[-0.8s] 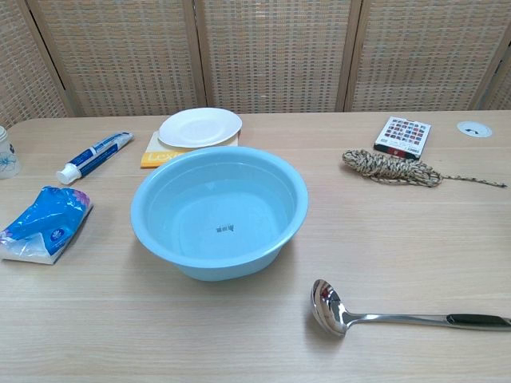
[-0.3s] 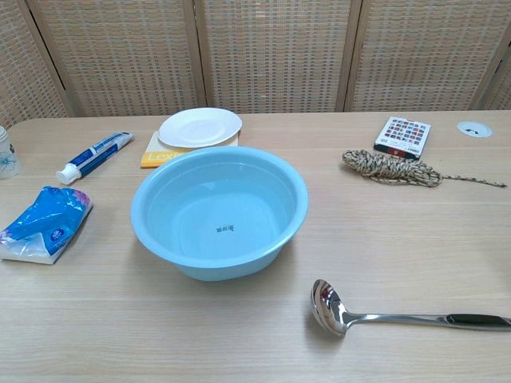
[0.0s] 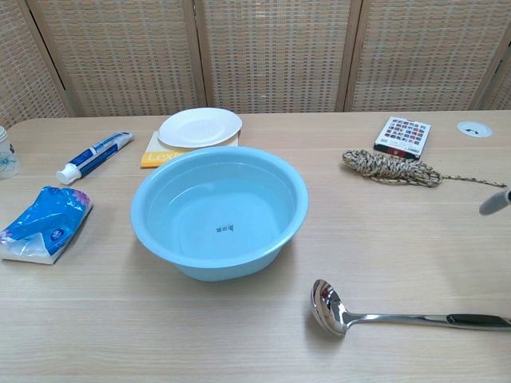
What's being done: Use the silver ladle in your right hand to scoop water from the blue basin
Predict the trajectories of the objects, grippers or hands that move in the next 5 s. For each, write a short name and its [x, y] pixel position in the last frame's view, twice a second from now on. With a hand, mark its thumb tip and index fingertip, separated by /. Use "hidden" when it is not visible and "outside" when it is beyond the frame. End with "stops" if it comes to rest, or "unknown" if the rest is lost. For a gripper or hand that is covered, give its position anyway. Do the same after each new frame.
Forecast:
silver ladle with black grip: [396, 316] [396, 316] [396, 316] [397, 316] [398, 314] [402, 319] [400, 317] [385, 285] [365, 238] [322, 185] [277, 173]
gray five-fingered robot hand: [509, 251]/[482, 211] [481, 325]/[448, 286] [456, 330]/[435, 302] [453, 328]/[438, 306] [457, 316]/[446, 299] [466, 307]/[455, 292] [473, 295]/[460, 280] [466, 266]/[454, 251] [449, 219]/[437, 205] [384, 169]/[377, 159] [323, 158]/[318, 150]

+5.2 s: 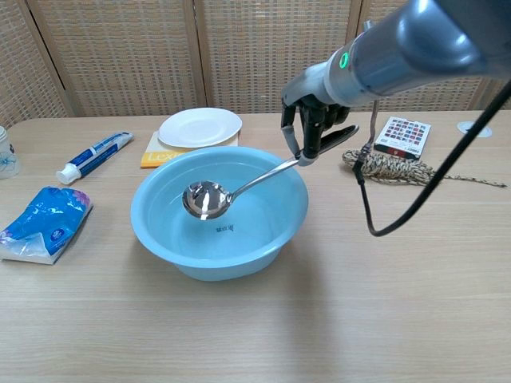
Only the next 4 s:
silver ladle with black grip: [259, 177] [255, 198] [255, 197] [260, 213] [261, 215] [252, 201] [253, 171] [258, 159] [264, 156]
gray five-fingered robot hand: [301, 163]/[297, 155] [296, 166]/[289, 160] [294, 164]/[285, 156] [304, 179]/[295, 172] [306, 186]/[299, 178] [296, 179]/[290, 171] [296, 154]/[291, 146] [302, 139]/[297, 131] [304, 137]/[299, 128]

